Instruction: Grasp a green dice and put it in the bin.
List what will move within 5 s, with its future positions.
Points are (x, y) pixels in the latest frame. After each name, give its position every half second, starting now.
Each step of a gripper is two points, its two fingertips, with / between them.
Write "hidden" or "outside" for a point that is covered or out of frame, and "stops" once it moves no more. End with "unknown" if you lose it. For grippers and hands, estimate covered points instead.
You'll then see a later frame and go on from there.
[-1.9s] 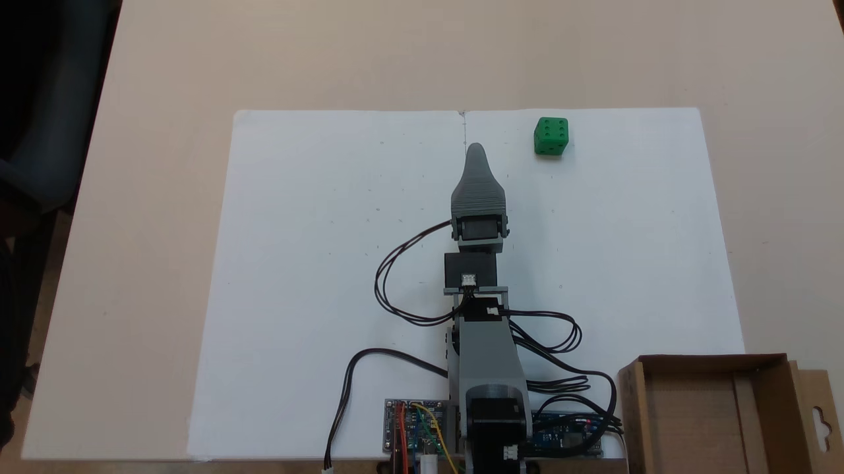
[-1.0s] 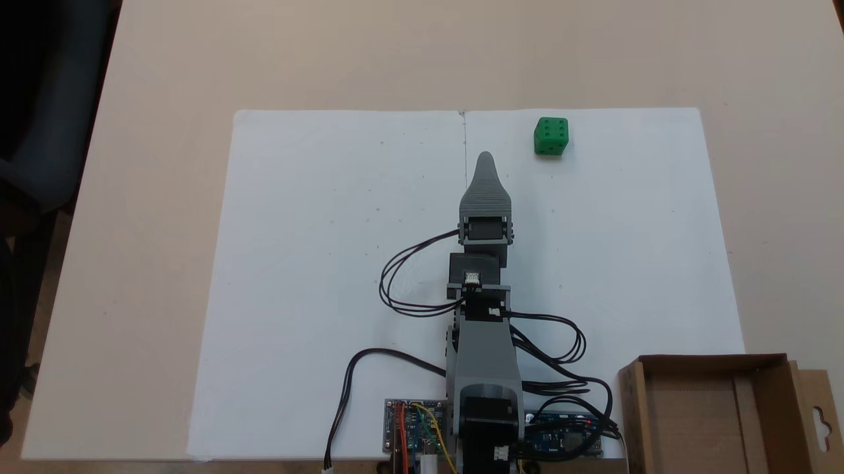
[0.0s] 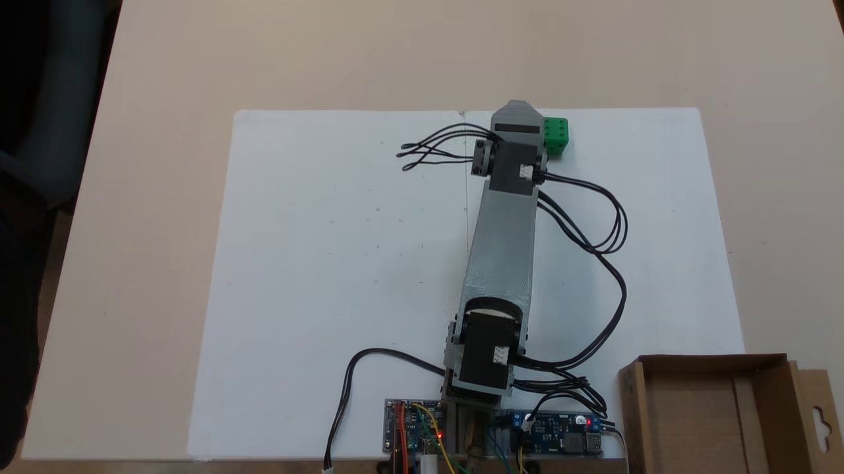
gripper: (535, 42)/(520, 90) (572, 22)/(552, 73) (591, 16)/(567, 63) (594, 32)/(564, 71) (605, 49)/(574, 85) (602, 56)/(571, 90) (598, 61)/(568, 95) (597, 64)/(570, 95) (587, 74)/(565, 99) (583, 83)/(568, 100) (675, 64)/(656, 85)

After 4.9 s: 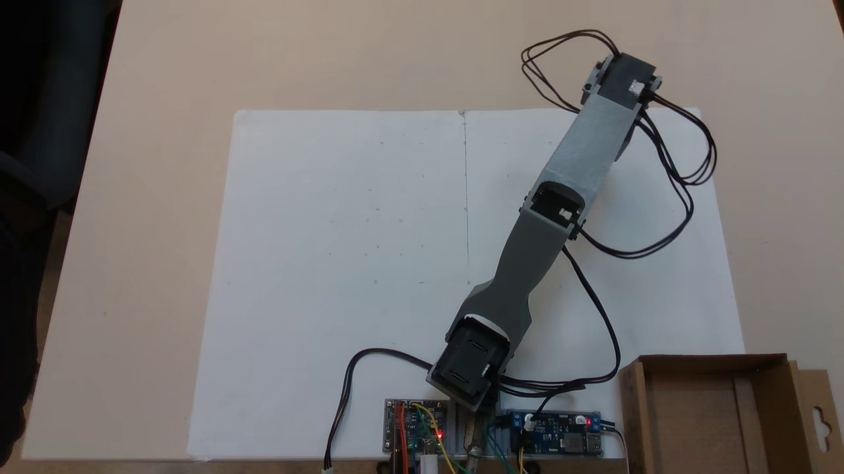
gripper: (649, 66)/(632, 86) (795, 120)/(763, 140) outside (807, 435)/(772, 419) outside/(829, 426) outside outside/(828, 177) outside/(600, 39) (489, 93)/(487, 135) (480, 100)/(479, 130) (479, 133)/(478, 152)

